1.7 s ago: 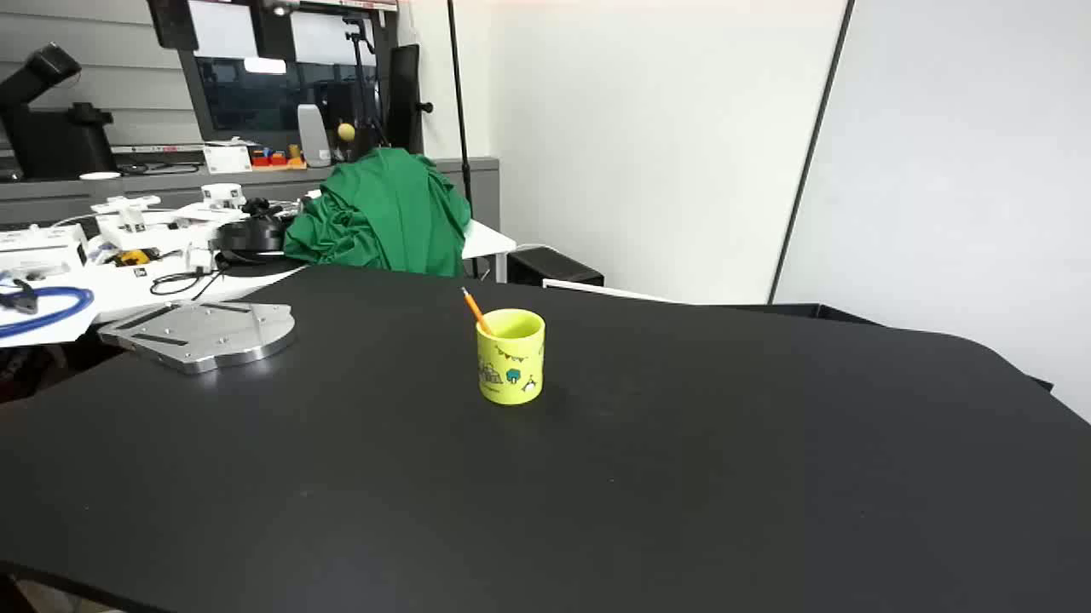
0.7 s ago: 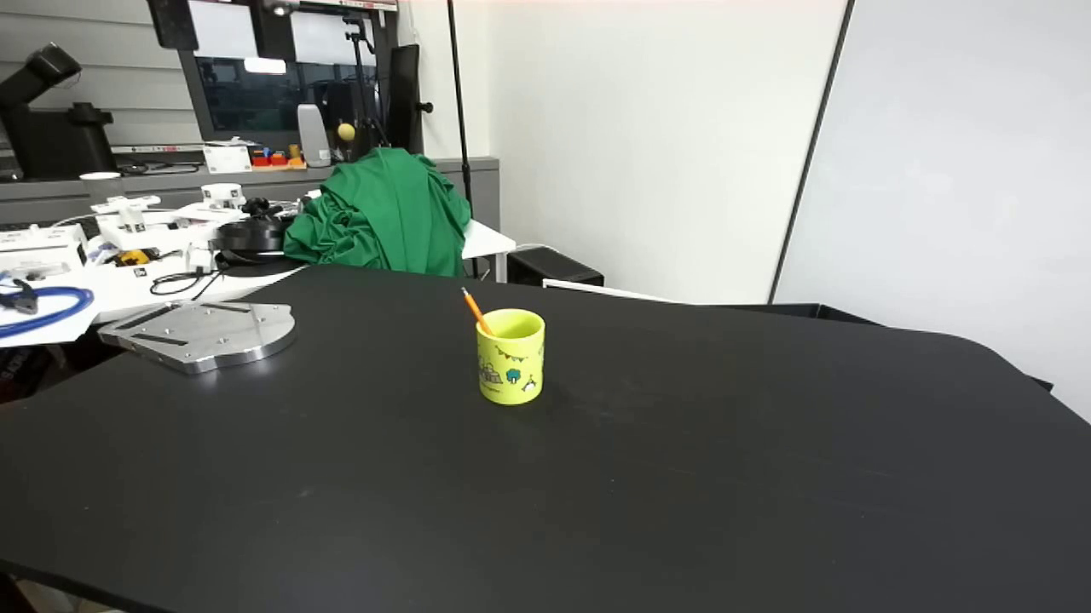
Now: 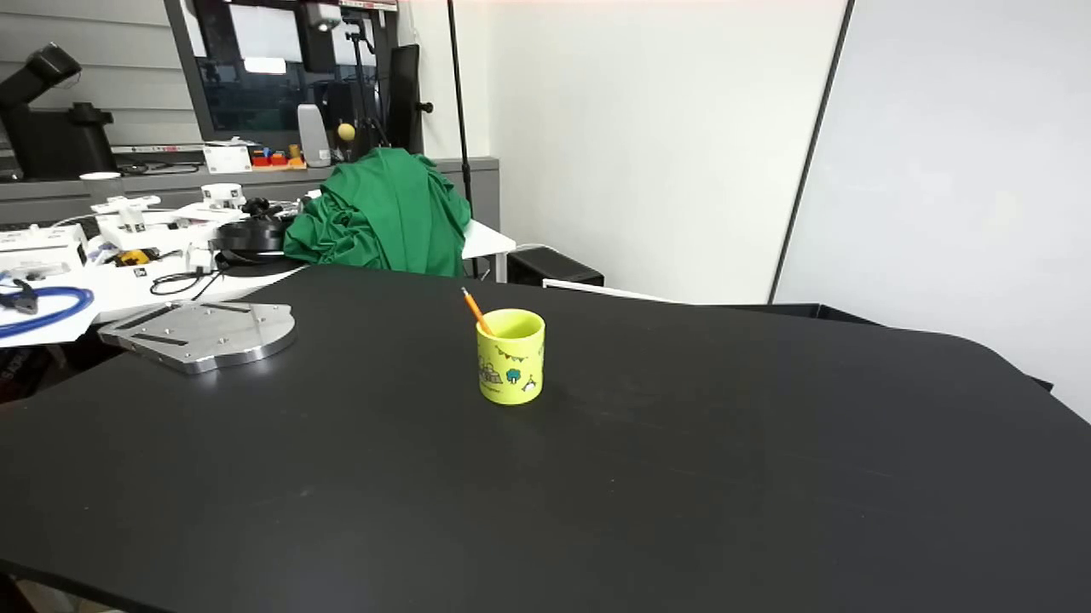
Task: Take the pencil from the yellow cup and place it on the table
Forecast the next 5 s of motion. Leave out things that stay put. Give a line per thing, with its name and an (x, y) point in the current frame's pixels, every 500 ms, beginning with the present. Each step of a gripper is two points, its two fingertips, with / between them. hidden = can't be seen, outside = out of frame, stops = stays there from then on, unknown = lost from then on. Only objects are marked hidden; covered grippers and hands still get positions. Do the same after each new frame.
gripper: (319, 70)/(230, 59) (391, 93)/(309, 82) (513, 82)/(442, 75) (604, 107)/(540, 110) (567, 145)/(522, 143) (526, 178)/(489, 176) (515, 235)/(478, 230) (495, 262)/(457, 254) stops

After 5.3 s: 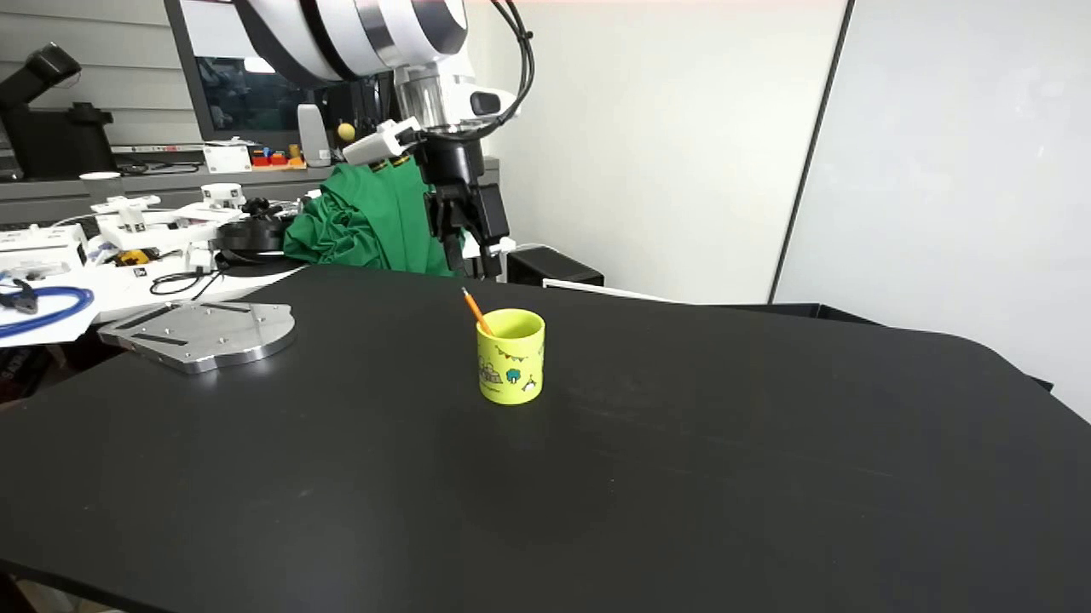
gripper: (492, 274)/(458, 268) (473, 294)/(450, 283) (464, 303)/(450, 288) (464, 306)/(456, 290) (460, 314)/(455, 302) (459, 308)/(457, 304) (462, 297)/(462, 297) (483, 295)/(479, 286) (477, 305)/(473, 290) (471, 316)/(470, 305) (469, 312)/(469, 309)

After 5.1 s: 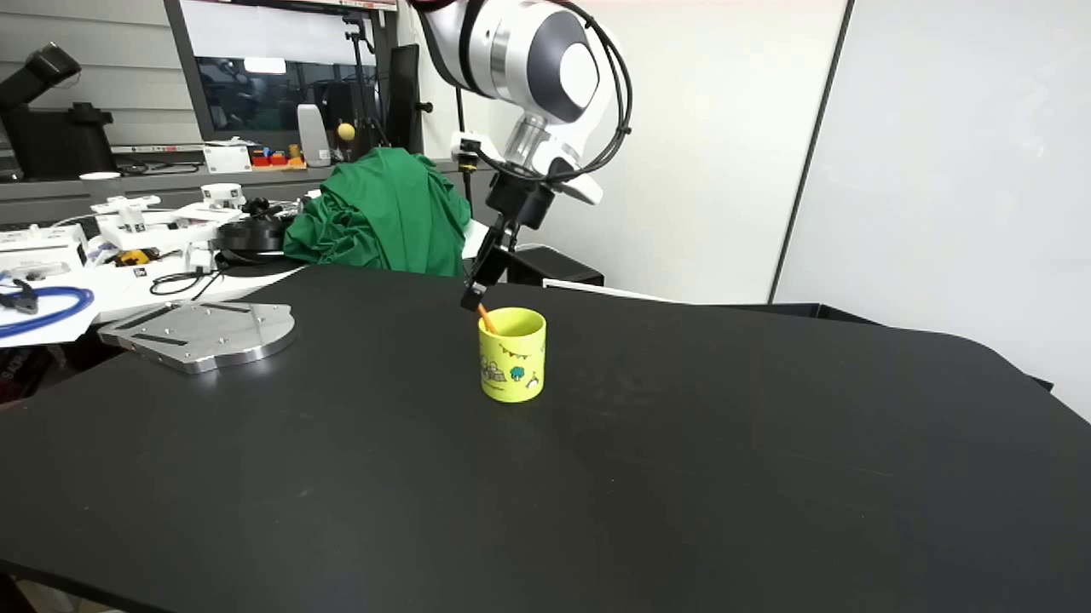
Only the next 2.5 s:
orange pencil-like hex key: (494, 330) (500, 311) (489, 250) (502, 209) (597, 300) (657, 384)
gripper: (469, 310)/(468, 307) (470, 277)/(470, 276) (453, 209)/(452, 208) (468, 169)/(467, 168) (555, 271)/(553, 270) (613, 366)/(611, 363)

